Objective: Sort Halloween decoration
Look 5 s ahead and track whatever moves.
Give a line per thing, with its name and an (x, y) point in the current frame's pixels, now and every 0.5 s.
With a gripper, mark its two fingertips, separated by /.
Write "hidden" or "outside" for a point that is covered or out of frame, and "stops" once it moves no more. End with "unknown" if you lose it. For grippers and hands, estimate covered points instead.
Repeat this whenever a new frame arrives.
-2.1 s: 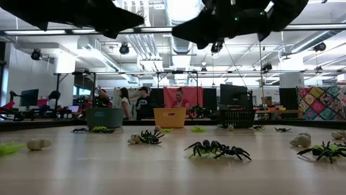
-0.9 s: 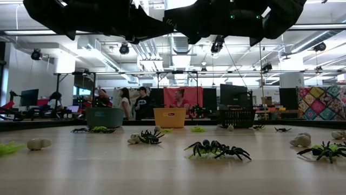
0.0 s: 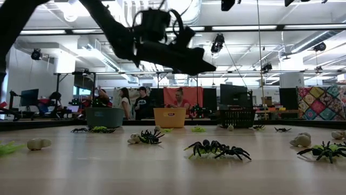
black toy spider: (282, 130) (282, 130) (282, 130) (282, 130) (282, 130) (282, 130) (282, 130) (282, 130) (282, 130) (282, 130) (277, 124)
robot's left gripper: (214, 69)/(214, 69) (227, 87)/(227, 87) (227, 89)/(230, 89) (219, 70)/(222, 69) (175, 35)/(176, 32) (148, 18)/(148, 14) (148, 20)/(148, 17) (150, 26)/(150, 22) stops
robot's right gripper: outside outside outside outside/(198, 5) (212, 31)/(212, 41) (256, 88)/(260, 91) (278, 117)/(280, 115) (281, 130)/(283, 126) (283, 132)/(284, 129) (285, 135)/(285, 134) (281, 127)/(281, 126)

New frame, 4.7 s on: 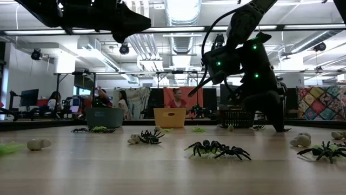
black toy spider: (282, 130) (273, 118) (225, 82) (180, 64) (168, 86) (165, 94) hidden hidden hidden hidden hidden
robot's left gripper: (150, 26)/(150, 22) (150, 25)/(150, 22) (150, 25)/(150, 22) (150, 26)/(150, 22) (139, 57)/(139, 54) (104, 88)/(103, 84) (78, 96)/(76, 91) (50, 92)/(48, 85) outside (37, 116)/(25, 110) (60, 115)/(47, 111)
robot's right gripper: (285, 134)/(285, 134) (270, 113)/(270, 113) (223, 80)/(223, 80) (180, 63)/(180, 63) (169, 86)/(169, 86) (165, 95)/(165, 95) (166, 96)/(168, 97) (165, 96)/(170, 97) (173, 78)/(176, 79) (176, 48)/(177, 51) (185, 38)/(185, 43)

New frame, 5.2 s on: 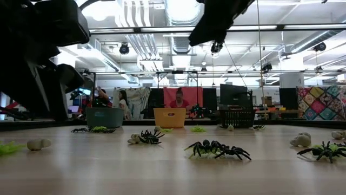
small white toy skull: (39, 144) (39, 144) (41, 144) (46, 142) (53, 133) (86, 87) hidden hidden hidden hidden hidden
robot's left gripper: (59, 121)/(41, 117) (45, 136)/(21, 134) (54, 147)/(34, 149) (45, 147)/(37, 148) (39, 142)/(38, 142) (79, 81)/(79, 81) (109, 76)/(109, 76) (107, 96)/(107, 96) (105, 100)/(107, 100) (115, 83)/(115, 81) (104, 84)/(102, 82)
robot's right gripper: (191, 41)/(191, 45) (206, 44)/(206, 47) (206, 45)/(207, 48) (206, 45)/(207, 48) (206, 45)/(207, 48) (208, 46)/(209, 50) (208, 47)/(210, 50) (207, 45)/(208, 49) (201, 39)/(203, 44) (184, 41)/(187, 45) (153, 69)/(156, 71)

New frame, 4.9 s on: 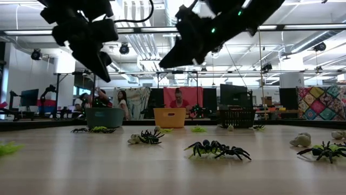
robot's left gripper: (107, 81)/(104, 80) (107, 105)/(104, 104) (103, 117)/(101, 117) (105, 125)/(103, 124) (103, 134)/(101, 134) (104, 133)/(102, 134) (104, 133)/(102, 133) (105, 133)/(103, 133) (105, 133)/(103, 133) (104, 132)/(103, 132) (104, 126)/(102, 126)
robot's right gripper: (158, 67)/(161, 68) (148, 82)/(151, 82) (133, 87)/(136, 88) (127, 87)/(130, 87) (119, 98)/(123, 99) (118, 103)/(124, 105) (116, 114)/(122, 115) (112, 122)/(119, 122) (108, 137)/(116, 135) (111, 136)/(115, 136) (113, 136)/(114, 136)

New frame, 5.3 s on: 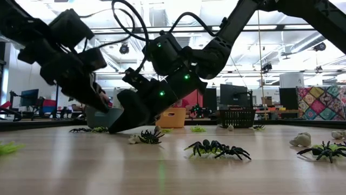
black toy spider: (110, 131) (112, 126) (157, 103) (206, 94) (203, 84) (201, 118) (201, 127) (201, 127) (201, 127) (199, 127) (198, 127)
robot's left gripper: (106, 111)/(104, 110) (107, 86)/(105, 84) (106, 82)/(104, 80) (107, 80)/(105, 77) stops
robot's right gripper: (113, 132)/(113, 132) (116, 125)/(116, 125) (139, 99)/(139, 99) (210, 94)/(210, 94) (204, 85)/(204, 85) (187, 86)/(187, 86) (209, 100)/(209, 100) (202, 109)/(200, 108) (201, 122)/(199, 120) (202, 130)/(200, 127) (201, 129)/(201, 129)

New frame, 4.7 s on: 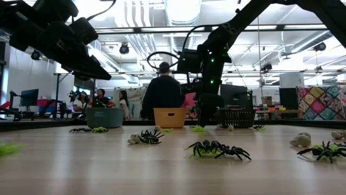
black toy spider: (198, 127) (198, 127) (188, 104) hidden hidden hidden hidden hidden hidden hidden hidden
robot's left gripper: (109, 78)/(107, 76) (109, 78)/(107, 76) (109, 78)/(107, 76) (110, 77)/(107, 75) (110, 77)/(107, 75) (106, 82)/(104, 80) (74, 115)/(75, 111) (68, 116)/(70, 114) (77, 126)/(80, 126) (77, 130)/(80, 131) (78, 129)/(79, 129)
robot's right gripper: (202, 129)/(201, 128) (201, 128)/(201, 128) (194, 104)/(194, 104) (172, 93)/(172, 93) (170, 91)/(173, 90) (168, 70)/(170, 71) (177, 58)/(178, 60) (176, 56)/(177, 57) stops

